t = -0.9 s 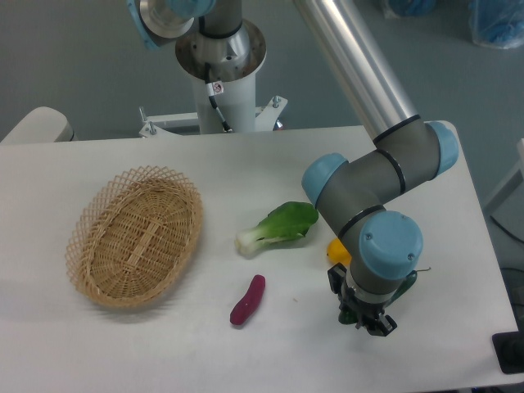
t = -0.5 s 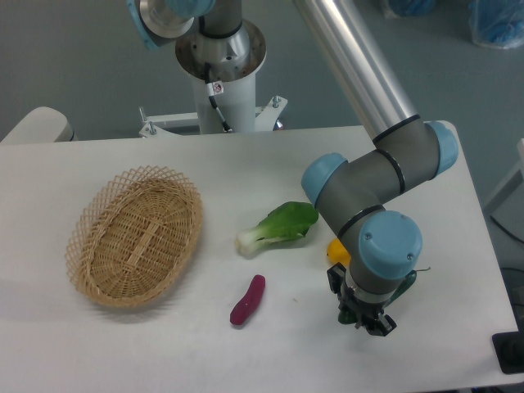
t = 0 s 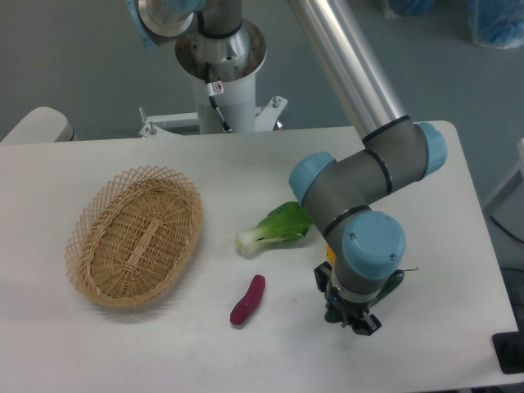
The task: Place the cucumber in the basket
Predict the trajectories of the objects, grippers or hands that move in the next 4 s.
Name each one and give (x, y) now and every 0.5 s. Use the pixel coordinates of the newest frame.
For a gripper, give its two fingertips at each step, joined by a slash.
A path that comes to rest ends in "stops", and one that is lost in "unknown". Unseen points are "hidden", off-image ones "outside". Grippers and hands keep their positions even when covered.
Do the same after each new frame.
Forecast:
dark green cucumber: (365, 296) (301, 268) (237, 240) (177, 219) (146, 222) (140, 226) (139, 231) stops
gripper: (348, 325)/(335, 310) (300, 309)/(288, 294) (213, 263)/(204, 248) (150, 237)/(142, 222) (117, 240)/(110, 225) (116, 257)/(100, 222) (119, 263)/(102, 227) (173, 278)/(153, 242) (237, 289)/(214, 251)

